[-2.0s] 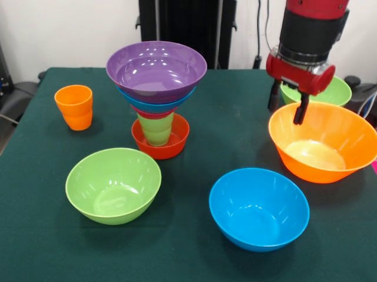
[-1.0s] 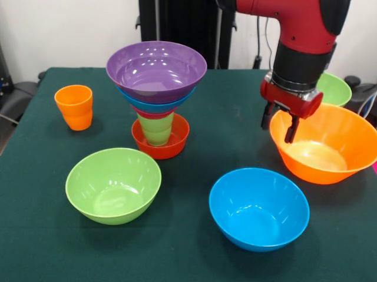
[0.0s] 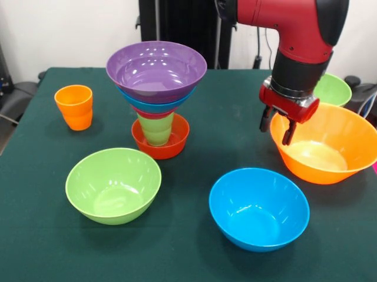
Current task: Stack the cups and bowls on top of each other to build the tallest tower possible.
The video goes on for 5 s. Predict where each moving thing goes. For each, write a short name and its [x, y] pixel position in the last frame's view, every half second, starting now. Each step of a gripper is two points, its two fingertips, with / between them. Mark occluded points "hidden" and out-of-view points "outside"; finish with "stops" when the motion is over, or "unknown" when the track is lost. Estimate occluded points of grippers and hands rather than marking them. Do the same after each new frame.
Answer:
large orange bowl: [325, 143] [327, 147] [333, 153] [338, 155] [351, 135] [366, 83] [369, 26] [324, 1] hidden hidden [223, 0]
gripper: [283, 144]/[267, 134] [279, 144]/[273, 140] [285, 146]/[278, 143] [289, 146]/[283, 144] [313, 113]/[313, 113] [322, 55]/[322, 55] outside outside outside outside outside

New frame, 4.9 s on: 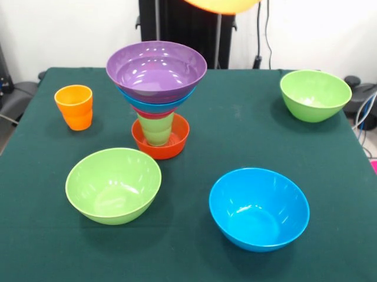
large orange bowl: [223, 0] [224, 0] [226, 0] [219, 0] [194, 0] [184, 0] [184, 4] [184, 19] [182, 30] [177, 31] [171, 31]

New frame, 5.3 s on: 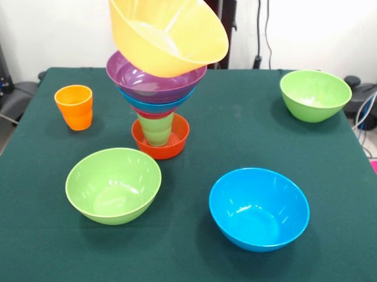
large orange bowl: [167, 31] [173, 31] [201, 28] [217, 24] [223, 21] [225, 17] [227, 11] [218, 8] [203, 8] [189, 10] [185, 13]
gripper: outside outside [144, 1]/[144, 1] [162, 2]/[162, 2] [164, 4]/[164, 4] [167, 7]/[167, 7] [174, 7]/[174, 7] [165, 4]/[165, 4] [146, 5]/[146, 5] [135, 4]/[135, 4] [130, 7]/[130, 7]

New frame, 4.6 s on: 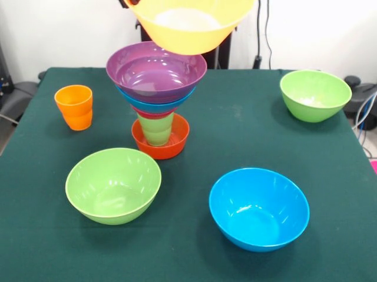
large orange bowl: [188, 9] [184, 14] [181, 19] [177, 22] [174, 23] [173, 26] [171, 29] [165, 35] [162, 38] [163, 39] [165, 40]
gripper: [133, 4]/[133, 4] [130, 8]/[130, 8] [127, 14]/[127, 14] [124, 15]/[124, 15] [121, 17]/[121, 17] [118, 18]/[118, 18] [119, 25]/[119, 25] [112, 29]/[112, 29] [108, 33]/[108, 33] [110, 35]/[110, 35] [113, 38]/[113, 38]

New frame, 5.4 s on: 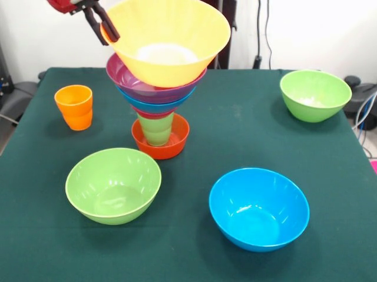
large orange bowl: [166, 42] [160, 45] [157, 45] [153, 45] [147, 45] [147, 45] [152, 44] [159, 42] [162, 42] [162, 42] [158, 44]
gripper: [114, 41]/[114, 41] [108, 46]/[108, 46] [105, 46]/[105, 46] [101, 45]/[101, 45] [94, 45]/[94, 45] [92, 47]/[92, 47] [102, 45]/[102, 45] [112, 43]/[112, 43] [115, 43]/[115, 43] [115, 43]/[115, 43] [110, 45]/[110, 45]

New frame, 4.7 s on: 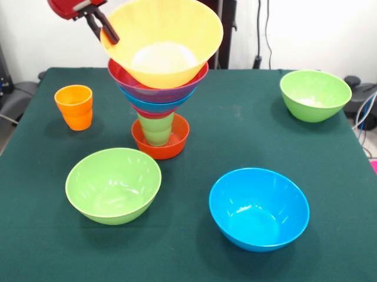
large orange bowl: [161, 43] [156, 45] [151, 48] [152, 51] [153, 53] [155, 55] [160, 54] stops
gripper: [114, 44]/[114, 44] [107, 47]/[107, 47] [102, 50]/[102, 50] [105, 55]/[105, 55] [103, 58]/[103, 58] [107, 59]/[107, 59] [112, 61]/[112, 61] stops

